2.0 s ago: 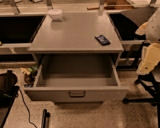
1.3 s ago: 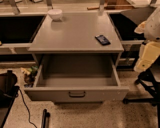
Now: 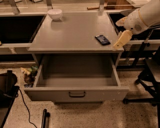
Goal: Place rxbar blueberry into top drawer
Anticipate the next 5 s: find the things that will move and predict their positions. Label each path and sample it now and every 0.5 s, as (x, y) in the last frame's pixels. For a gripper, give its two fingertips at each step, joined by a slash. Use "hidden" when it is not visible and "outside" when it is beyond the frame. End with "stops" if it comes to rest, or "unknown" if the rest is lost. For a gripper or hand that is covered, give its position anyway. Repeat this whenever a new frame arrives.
dark blue rxbar snack bar: (103, 40) (103, 40) (103, 40) (103, 40) (103, 40) (103, 40) (103, 40) (102, 40) (100, 36) (98, 30) (96, 29)
robot gripper: (114, 48)/(116, 24) (111, 46)/(116, 23) (106, 44)/(114, 25) (104, 44)/(113, 28) (101, 44)/(111, 30) (99, 44)/(108, 32) (96, 44)/(106, 33) (96, 43)/(102, 35) (97, 37)/(100, 32) (96, 32)/(99, 26) (93, 31)/(96, 25)

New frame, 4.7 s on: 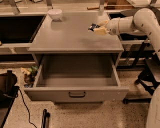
dark blue rxbar snack bar: (96, 29) (96, 29) (92, 34) (88, 41) (85, 47) (83, 56) (82, 67) (83, 68) (83, 71) (85, 73) (86, 74)
robot gripper: (94, 30)/(97, 24) (93, 31)/(96, 25) (90, 36)/(92, 30) (85, 43)/(86, 36) (82, 50)/(83, 42) (81, 59)/(81, 51) (80, 71)/(80, 63) (80, 71)/(80, 63) (81, 74)/(81, 66) (82, 76)/(82, 69) (84, 76)/(84, 70)

